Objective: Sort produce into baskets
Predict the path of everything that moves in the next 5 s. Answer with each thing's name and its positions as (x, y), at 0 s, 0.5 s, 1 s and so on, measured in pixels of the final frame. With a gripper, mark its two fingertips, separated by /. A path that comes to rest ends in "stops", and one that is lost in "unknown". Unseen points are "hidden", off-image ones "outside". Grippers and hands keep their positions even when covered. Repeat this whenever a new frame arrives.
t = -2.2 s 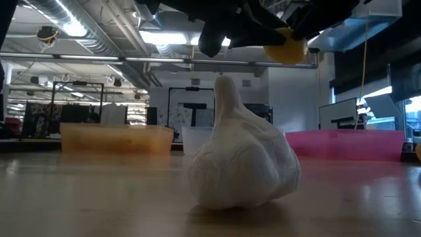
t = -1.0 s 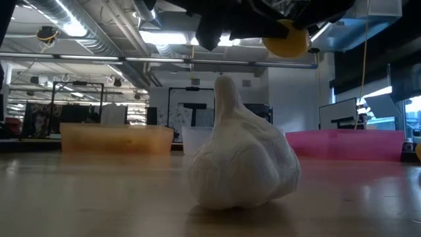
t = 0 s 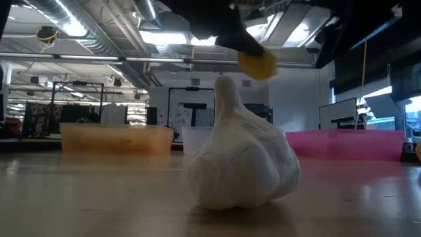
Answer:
round yellow lemon: (257, 63) (198, 70) (155, 87) (142, 105) hidden hidden hidden hidden hidden hidden hidden
robot's left gripper: (257, 50)/(260, 52) (191, 68)/(194, 71) (153, 75)/(158, 78) (128, 114)/(135, 117) (117, 124)/(127, 127) (143, 105)/(154, 103) (173, 61)/(177, 47) (198, 57)/(194, 34) (228, 68)/(221, 25) (234, 94)/(224, 58) (229, 95)/(223, 72)
robot's right gripper: (334, 57)/(318, 69) (341, 107)/(327, 113) (338, 119)/(325, 124) (335, 118)/(323, 125) (334, 118)/(322, 124) (329, 115)/(317, 120) (326, 112)/(313, 117) (328, 112)/(314, 118) stops

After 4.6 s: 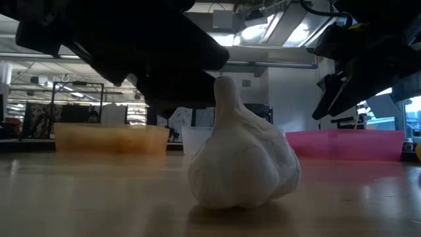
white garlic bulb: (243, 154) (243, 154) (244, 151) (270, 74) (267, 55) (254, 60) (225, 100) (216, 116) (206, 131) (200, 141) (199, 142)
robot's left gripper: (231, 96)/(220, 61) (229, 94)/(224, 75) (228, 85)/(227, 85) (247, 25)/(247, 24) outside (245, 37)/(245, 37) (220, 82)/(220, 82) (206, 110)/(207, 110) (202, 122)/(202, 122) (200, 125)/(204, 124) (203, 106)/(208, 104)
robot's right gripper: (329, 114)/(315, 119) (329, 114)/(315, 119) (329, 114)/(315, 119) (328, 113)/(314, 118) (328, 113)/(314, 118) (313, 113)/(307, 114) (305, 111)/(304, 110) (301, 109)/(303, 106) (302, 109)/(304, 108) (304, 110)/(304, 109) (313, 101)/(311, 101)

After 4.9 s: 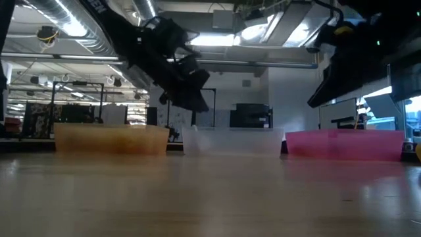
oval yellow lemon: (420, 152) (420, 152) (420, 152) (420, 152) (419, 153) (414, 153) (351, 117) (305, 91) (279, 70) (257, 53) (255, 50)
robot's left gripper: (202, 110)/(208, 109) (206, 103)/(212, 101) (212, 100)/(217, 98) (212, 100)/(217, 98) (212, 100)/(217, 98) (212, 100)/(217, 98) (216, 95)/(221, 93) (227, 83)/(233, 75) (240, 59)/(246, 41) (244, 49)/(251, 30) (251, 47)/(258, 30)
robot's right gripper: (311, 105)/(309, 104) (356, 88)/(347, 95) outside outside outside outside (355, 118)/(350, 114) (308, 95)/(305, 90) (276, 74)/(274, 69) (256, 55)/(256, 50) (253, 50)/(253, 45)

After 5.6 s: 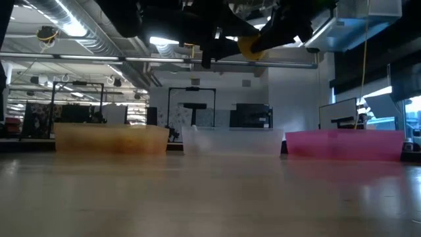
oval yellow lemon: (253, 47) (215, 49) (175, 63) (139, 91) (116, 113) (107, 124) hidden hidden hidden hidden hidden
robot's left gripper: (251, 46)/(257, 33) (227, 46)/(233, 35) (169, 59)/(177, 58) (139, 87)/(149, 89) (115, 109)/(126, 112) (104, 121)/(116, 124) (107, 118)/(122, 121) (156, 73)/(163, 65) (172, 58)/(175, 45) (187, 34)/(187, 13) (106, 61)/(107, 21)
robot's right gripper: (252, 50)/(253, 44) (316, 74)/(307, 72) (322, 94)/(312, 94) (318, 99)/(308, 99) (311, 94)/(303, 95) (308, 92)/(301, 93) (307, 91)/(300, 92) (305, 93)/(297, 93) (306, 94)/(297, 94) (312, 92)/(299, 95) (323, 89)/(304, 95)

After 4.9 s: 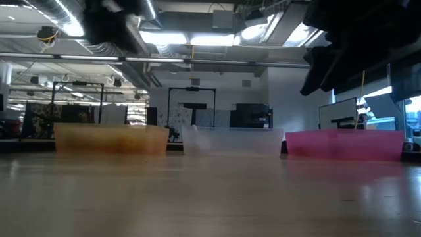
dark red chili pepper: hidden hidden hidden hidden hidden hidden hidden hidden (83, 88) (159, 56) (235, 25)
robot's left gripper: (136, 52)/(136, 17) outside outside outside outside outside outside outside (138, 83)/(140, 75) (236, 29)/(242, 21) outside
robot's right gripper: (321, 90)/(303, 95) (325, 90)/(305, 96) (318, 90)/(301, 95) (317, 90)/(301, 94) (316, 89)/(300, 94) (316, 89)/(300, 93) (315, 89)/(299, 93) (315, 89)/(299, 93) (315, 87)/(299, 93) (299, 70)/(286, 79) (277, 34)/(266, 50)

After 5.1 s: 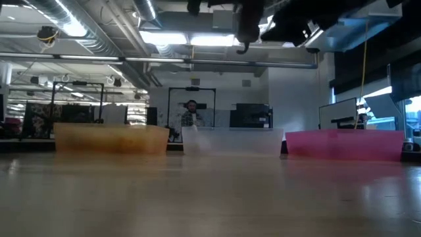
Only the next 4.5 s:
dark red chili pepper: (250, 18) (255, 22) (264, 28) (291, 40) (307, 65) (317, 96) hidden hidden hidden hidden
robot's left gripper: outside outside (264, 6)/outside (240, 55)/(255, 47) (237, 80)/(254, 74) (238, 80)/(255, 73) (238, 80)/(255, 73) (238, 80)/(255, 73) (238, 80)/(254, 73) (238, 76)/(253, 71)
robot's right gripper: (272, 23)/(261, 41) (257, 14)/(250, 27) (256, 26)/(252, 32) (286, 57)/(284, 57) (303, 80)/(305, 78) (316, 108)/(321, 107) (329, 132)/(335, 130) (334, 139)/(339, 136) (332, 139)/(340, 136) (312, 114)/(320, 113)

